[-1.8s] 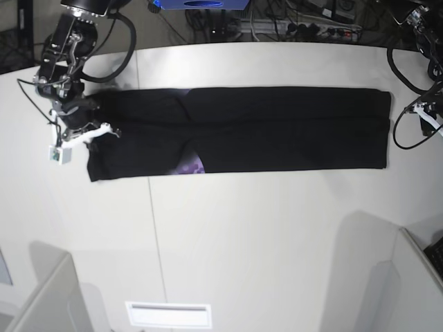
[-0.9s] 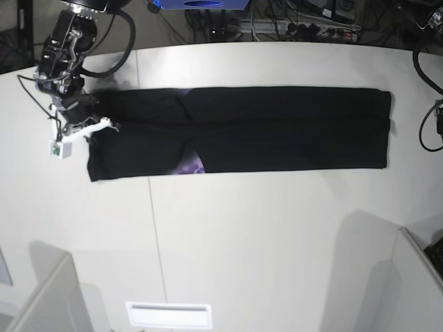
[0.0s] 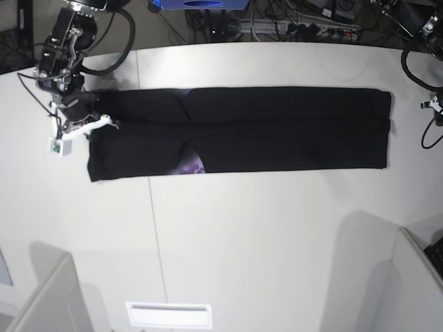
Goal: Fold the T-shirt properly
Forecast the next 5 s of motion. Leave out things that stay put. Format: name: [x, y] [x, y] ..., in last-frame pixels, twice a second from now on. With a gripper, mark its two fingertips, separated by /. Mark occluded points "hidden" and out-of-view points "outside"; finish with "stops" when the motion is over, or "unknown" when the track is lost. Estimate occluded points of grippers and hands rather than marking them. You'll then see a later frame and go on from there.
black T-shirt with sun print: [239, 131] [239, 131] [239, 131] [239, 131] [240, 131] [242, 131] [233, 131] [225, 131] [221, 131] stops
robot's left gripper: outside/[436, 124] [420, 142]/[387, 141] [389, 136]/[357, 135] [376, 136]/[372, 136] [389, 134]/[387, 134] [363, 145]/[360, 144] [320, 144]/[317, 142] [286, 145]/[283, 143] [268, 141]/[265, 140] [256, 140]/[253, 138] [257, 140]/[255, 139]

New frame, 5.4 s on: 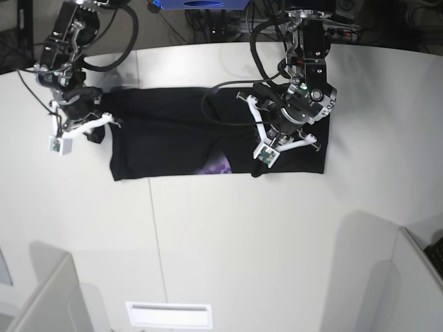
robot's left gripper: [257, 141]/[254, 139] [247, 140]/[245, 138] [245, 136]/[242, 134] [251, 146]/[248, 144] [248, 146]/[245, 144] [244, 145]/[241, 143] [244, 144]/[241, 143] [251, 145]/[231, 133] [214, 143]/[189, 119] [286, 158]/[286, 158] [393, 118]/[393, 118]
robot's right gripper: [97, 146]/[97, 145] [104, 143]/[104, 143] [103, 142]/[102, 142] [103, 142]/[102, 142] [103, 142]/[102, 142] [103, 142]/[102, 142] [103, 142]/[102, 142] [103, 142]/[102, 142] [103, 142]/[103, 142] [105, 148]/[105, 148] [108, 161]/[93, 148]

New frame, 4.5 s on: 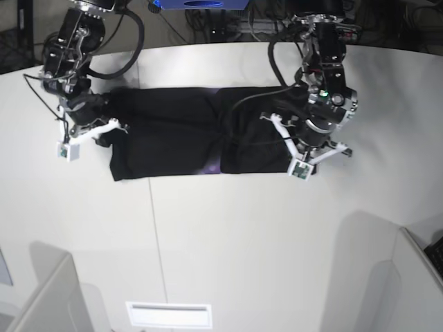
black T-shirt with sun print: [215, 131] [215, 131] [215, 131] [215, 131] [216, 130] [217, 130] [225, 132] [243, 134] [256, 135] [265, 135] [274, 134]
robot's left gripper: [286, 158]/[286, 158] [393, 118]/[393, 118] [395, 118]/[395, 118] [366, 132]/[366, 132] [351, 132]/[351, 132] [343, 134]/[343, 134] [327, 134]/[327, 134] [321, 130]/[320, 130] [323, 126]/[322, 126] stops
robot's right gripper: [105, 148]/[105, 148] [108, 161]/[93, 148] [118, 157]/[104, 144] [143, 147]/[127, 137] [154, 143]/[137, 135] [143, 136]/[141, 135] [153, 151]/[151, 151] [192, 159]/[189, 159] [232, 165]/[230, 165] [245, 165]/[242, 165] [284, 150]/[281, 151]

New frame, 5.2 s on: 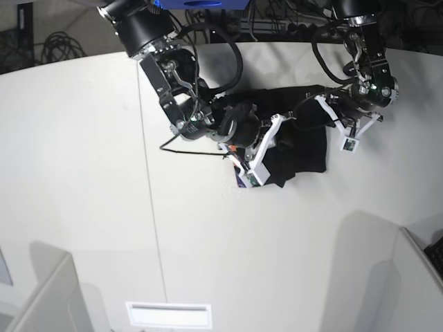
black T-shirt with sun print: [277, 134] [280, 133] [281, 136] [278, 142] [278, 142] [278, 143] [278, 143] [279, 144] [282, 142] stops
robot's left gripper: [324, 124]/[324, 124] [324, 124]/[324, 124] [330, 118]/[330, 118] [343, 115]/[343, 115] [344, 116]/[343, 116] [381, 108]/[380, 108] [393, 102]/[392, 102] [392, 103]/[392, 103] [393, 104]/[393, 104] [390, 110]/[390, 110] [392, 115]/[392, 114]
robot's right gripper: [289, 150]/[287, 151] [301, 143]/[298, 144] [300, 142]/[297, 143] [297, 155]/[295, 156] [296, 159]/[294, 159] [294, 157]/[286, 159] [308, 157]/[285, 162] [334, 145]/[312, 156] [373, 125]/[353, 144] [242, 177]/[241, 177] [215, 155]/[215, 155]

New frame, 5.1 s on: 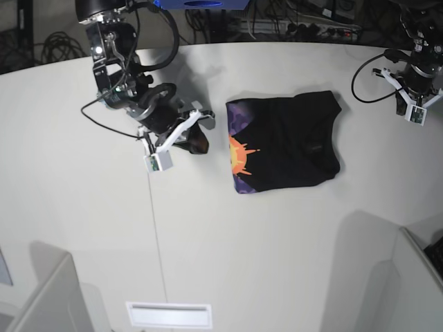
black T-shirt with sun print: [282, 142] [282, 142] [282, 142] [282, 142] [282, 142] [281, 142] [278, 144] [278, 144] [265, 141] [255, 131] [241, 120]
robot's left gripper: [397, 114]/[397, 114] [394, 108]/[394, 108] [394, 105]/[394, 105] [409, 122]/[398, 121] [374, 131]/[350, 133] [332, 140]/[309, 141] [325, 143]/[305, 145] [318, 146]/[299, 151] [302, 144]/[296, 144] [288, 147]/[285, 144] [260, 146]/[258, 142]
robot's right gripper: [205, 156]/[205, 156] [173, 134]/[173, 134] [136, 113]/[135, 113] [137, 106]/[136, 106] [136, 107]/[136, 107] [136, 107]/[136, 107] [136, 107]/[136, 107] [136, 107]/[136, 107] [136, 107]/[136, 107] [120, 116]/[120, 116] [96, 112]/[96, 112]

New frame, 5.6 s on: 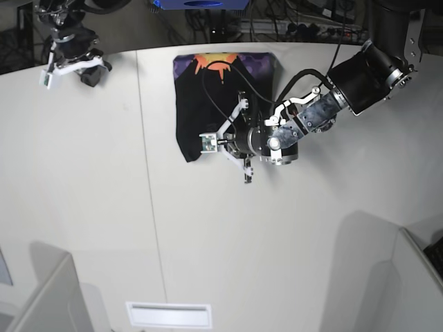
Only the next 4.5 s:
robot's left gripper: [223, 131]/[223, 126] [219, 129]/[218, 124] [219, 139]/[218, 125] [218, 192]/[213, 162] [265, 201]/[265, 201] [273, 98]/[273, 98] [270, 10]/[270, 10] outside outside [270, 4]/[270, 4]
robot's right gripper: [89, 89]/[89, 89] [92, 87]/[92, 87] [94, 88]/[94, 88] [109, 92]/[108, 92] [91, 88]/[91, 88] [96, 57]/[96, 57] outside outside outside outside

